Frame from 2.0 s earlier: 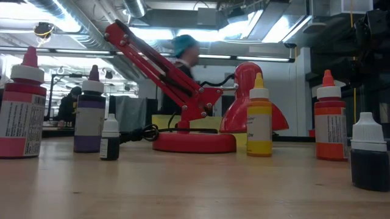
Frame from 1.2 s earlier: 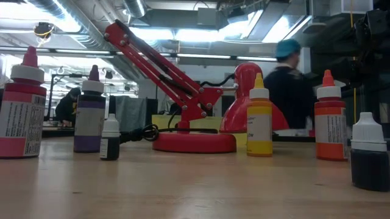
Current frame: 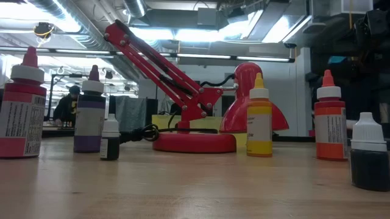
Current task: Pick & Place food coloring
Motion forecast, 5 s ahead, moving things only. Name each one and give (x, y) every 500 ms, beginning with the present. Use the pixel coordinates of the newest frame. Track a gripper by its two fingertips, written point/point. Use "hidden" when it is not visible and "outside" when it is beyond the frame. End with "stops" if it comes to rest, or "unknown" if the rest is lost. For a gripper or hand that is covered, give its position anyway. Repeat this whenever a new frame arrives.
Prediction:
small pink dropper bottle: hidden hidden hidden hidden hidden hidden hidden hidden hidden (184, 25) (197, 71)
robot's left gripper: outside outside outside outside outside outside outside outside outside (180, 23)/(181, 20) (195, 69)/(197, 68)

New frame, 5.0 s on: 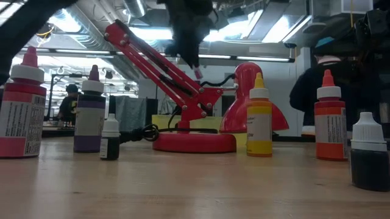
robot's left gripper: (195, 69)/(197, 68) (193, 99)/(194, 98) (194, 112)/(195, 112) (190, 119)/(191, 119) (185, 127)/(186, 127) (181, 127)/(182, 127) (183, 117)/(185, 117) (181, 76)/(184, 74) (146, 39)/(151, 34) outside outside

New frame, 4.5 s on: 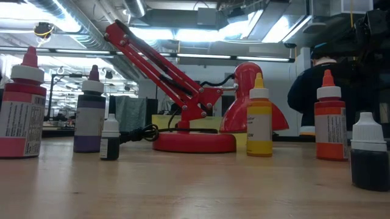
small dark bottle with white cap: (110, 138) (110, 138) (110, 138) (110, 138) (110, 138) (109, 138) (103, 138) (99, 138) (98, 137) (105, 118) (139, 23)
robot's left gripper: outside outside (126, 50)/(96, 41) (115, 96)/(82, 95) (116, 126)/(84, 129) (111, 133)/(82, 135) (98, 134)/(89, 134) (96, 133)/(82, 133) (96, 132)/(75, 133) (88, 123)/(80, 123) outside

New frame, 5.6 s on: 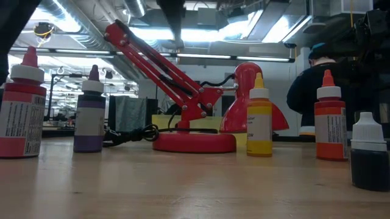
robot's left gripper: (177, 37)/(177, 35) (188, 82)/(189, 81) (190, 105)/(191, 105) (190, 122)/(191, 122) (191, 129)/(191, 129) (189, 126)/(191, 126) (191, 92)/(193, 90) (187, 36)/(186, 21) outside outside outside

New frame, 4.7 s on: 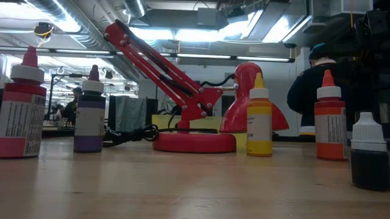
small red dropper bottle: hidden hidden hidden hidden hidden hidden (183, 32) (197, 62) hidden hidden hidden
robot's left gripper: outside outside outside outside outside (82, 3)/outside (187, 26)/(188, 22) (194, 80)/(195, 80) (175, 109)/(176, 109) (177, 120)/(179, 120) (178, 123)/(179, 123)

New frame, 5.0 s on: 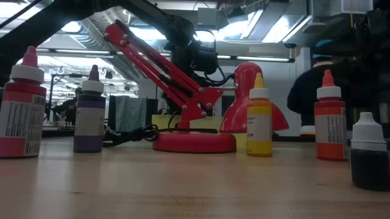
robot's left gripper: (178, 123)/(179, 123) (174, 129)/(175, 129) (173, 130)/(175, 131) (177, 118)/(180, 117) (189, 51)/(193, 44) outside (92, 2)/outside (103, 65)/(64, 63) (103, 93)/(64, 91) (92, 98)/(61, 96) (83, 96)/(61, 94)

